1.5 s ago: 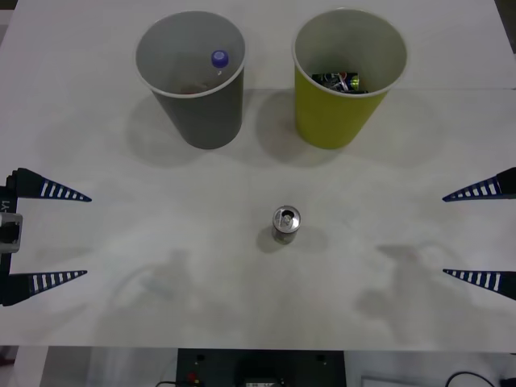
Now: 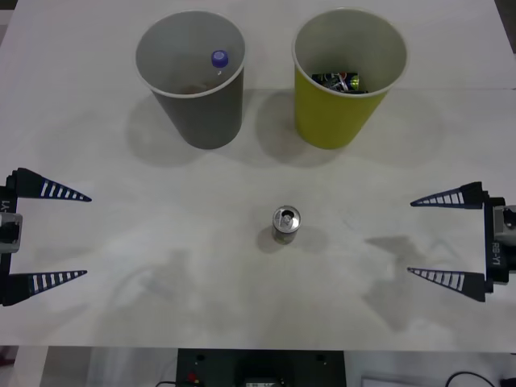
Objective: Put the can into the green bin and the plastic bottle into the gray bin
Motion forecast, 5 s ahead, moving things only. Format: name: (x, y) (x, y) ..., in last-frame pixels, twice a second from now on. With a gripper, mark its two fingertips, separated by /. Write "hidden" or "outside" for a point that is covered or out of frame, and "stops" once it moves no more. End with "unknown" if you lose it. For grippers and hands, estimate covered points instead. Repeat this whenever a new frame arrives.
black Pepsi can: (286, 225) (286, 225) (286, 225) (286, 225) (286, 225) (286, 225) (286, 226) (284, 227) (290, 221) (308, 214) (327, 203)
robot's right gripper: (412, 267)/(414, 207) (380, 270)/(385, 214) (354, 266)/(361, 214) (321, 261)/(330, 212) (284, 253)/(297, 206) (267, 250)/(282, 204) (266, 245)/(277, 208) (270, 228)/(272, 225) (275, 221)/(276, 218) (291, 217)/(293, 214) (311, 205)/(313, 202)

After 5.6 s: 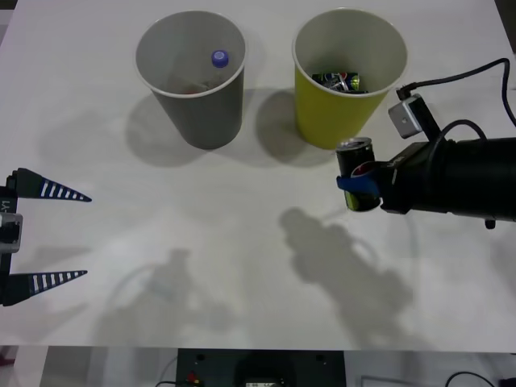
black Pepsi can: (358, 174) (388, 114) (393, 59) (370, 27) (354, 15) (343, 36) (332, 62) stops
robot's right gripper: (340, 175)/(343, 173) (369, 114)/(373, 111) (379, 63)/(383, 60) (356, 33)/(359, 31) (342, 19)/(345, 16) (334, 32)/(365, 3) (350, 47)/(378, 6) (382, 94)/(399, 37) (415, 149)/(423, 86) (447, 203)/(453, 136) (451, 247)/(455, 181)

